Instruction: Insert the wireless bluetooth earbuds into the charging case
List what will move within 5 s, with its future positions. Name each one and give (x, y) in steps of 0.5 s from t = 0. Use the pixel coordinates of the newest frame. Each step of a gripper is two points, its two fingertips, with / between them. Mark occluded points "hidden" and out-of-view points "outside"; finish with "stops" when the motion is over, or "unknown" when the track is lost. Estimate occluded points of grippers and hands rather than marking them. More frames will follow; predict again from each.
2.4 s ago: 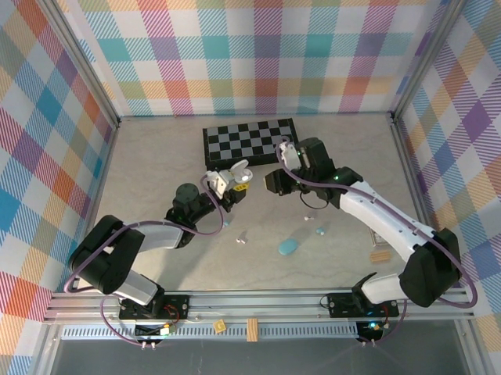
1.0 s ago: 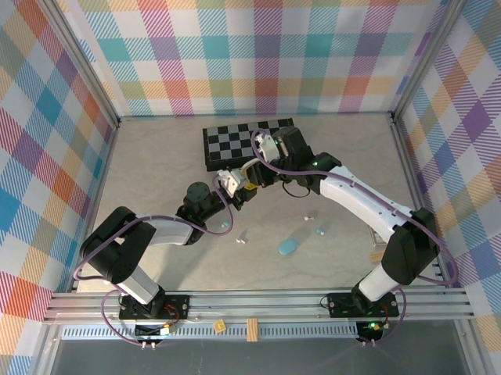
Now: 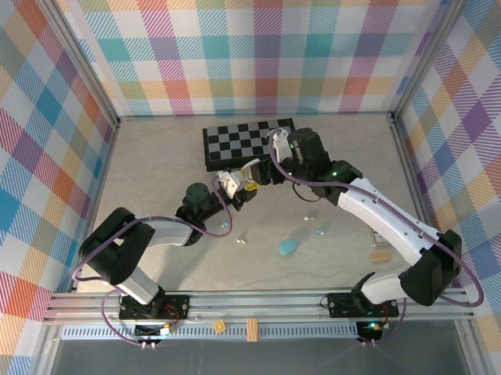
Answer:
white earbud charging case: (252, 171) (252, 174) (253, 173) (254, 172) (258, 174) (261, 177) (265, 179) (269, 182) stops
robot's left gripper: (253, 174)/(259, 181) (252, 175)/(258, 183) (251, 175)/(257, 183) (255, 168)/(261, 177) (258, 173)/(263, 182) (249, 172)/(263, 199) (248, 198)/(264, 221) (258, 224)/(276, 246) (275, 229)/(291, 250) (281, 237)/(292, 256) (284, 244)/(290, 255)
robot's right gripper: (253, 168)/(269, 162) (252, 156)/(275, 151) (261, 167)/(281, 164) (256, 172)/(268, 177) (256, 173)/(258, 175) (270, 172)/(273, 174) (269, 179)/(273, 182) (267, 177)/(274, 182) (288, 170)/(302, 180) (292, 172)/(307, 182) (299, 170)/(313, 180)

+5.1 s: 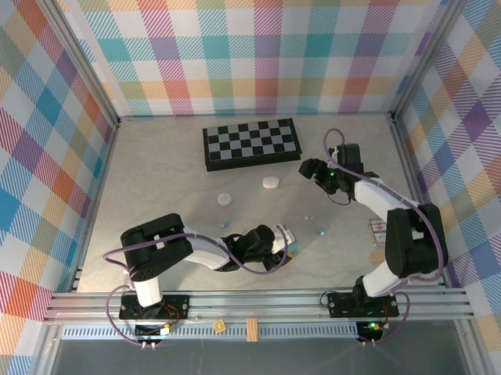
blue earbud charging case: (288, 246) (285, 235) (282, 222) (279, 210) (276, 195) (273, 180) stops
robot's left gripper: (284, 244)/(290, 255) (278, 223)/(283, 233) (276, 208)/(281, 219) (276, 208)/(281, 219) (266, 185)/(279, 209) (266, 176)/(276, 196) (272, 175)/(278, 189) stops
robot's right gripper: (301, 170)/(315, 181) (299, 184)/(311, 193) (287, 205)/(293, 214) (280, 210)/(282, 213) (278, 189)/(279, 192) (277, 179)/(277, 183) (275, 180)/(275, 184) (275, 180)/(275, 184) (276, 178)/(275, 182) (276, 178)/(275, 182) (277, 176)/(277, 186)

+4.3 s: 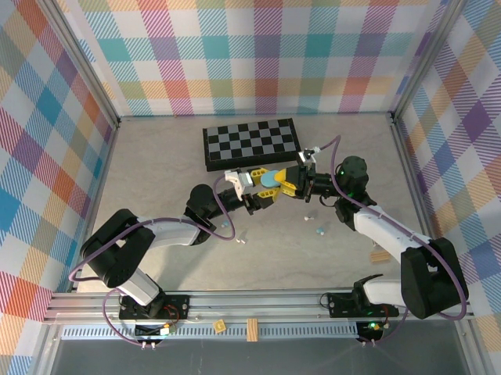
blue earbud charging case: (271, 179) (272, 180) (271, 182) (268, 191) (266, 193) stops
robot's left gripper: (273, 175)/(279, 188) (274, 177)/(278, 187) (272, 178)/(276, 188) (269, 189)/(271, 198) (269, 193)/(271, 202) (269, 194)/(270, 204) (268, 194)/(270, 204) (268, 194)/(270, 203) (268, 193)/(269, 202) (267, 192)/(269, 201) (267, 195)/(268, 205)
robot's right gripper: (276, 177)/(275, 182) (276, 178)/(275, 182) (279, 169)/(286, 175) (276, 202)/(288, 177) (273, 198)/(284, 172) (270, 180)/(286, 158) (268, 181)/(282, 159) (266, 196)/(275, 167) (266, 198)/(276, 168) (266, 193)/(278, 165) (267, 186)/(278, 162)

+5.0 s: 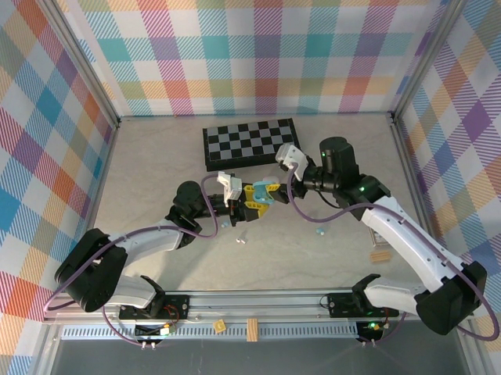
robot's right gripper: (267, 186)/(278, 162) (266, 187)/(266, 185) (265, 185)/(265, 183) (265, 179)/(265, 177) (265, 179)/(265, 177) (267, 178)/(268, 176) (267, 178)/(268, 176) (267, 179)/(268, 177) (267, 180)/(267, 178) (266, 183)/(268, 175) (280, 182)/(289, 163)

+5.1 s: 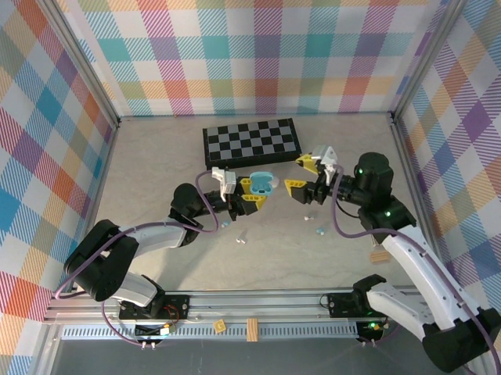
robot's right gripper: (286, 181)/(296, 163) (309, 192)/(325, 192) (305, 214)/(323, 219) (306, 220)/(322, 225) (307, 232)/(321, 239) (310, 222)/(324, 228) (309, 226)/(319, 231) (310, 229)/(317, 231) (308, 230)/(317, 235) (308, 230)/(316, 234) (305, 225)/(314, 230)

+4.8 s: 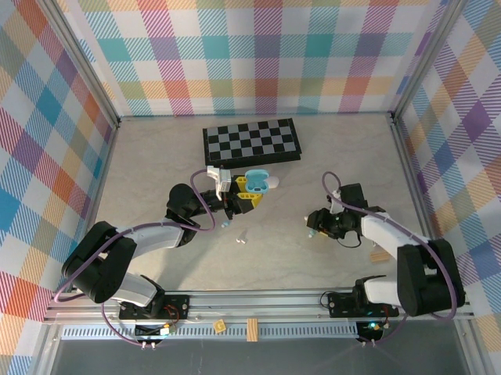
blue earbud: (312, 234) (310, 235) (307, 236) (304, 236) (302, 236) (301, 236) (299, 237) (296, 237) (295, 237) (294, 235) hidden
robot's right gripper: (308, 224)/(317, 229) (305, 227)/(313, 231) (303, 229)/(309, 233) (302, 232)/(308, 235) (299, 230)/(305, 233) (298, 231)/(303, 234) (296, 233)/(301, 235) (293, 234)/(298, 236) (293, 235)/(297, 236) (295, 229)/(299, 230) (302, 220)/(306, 219)

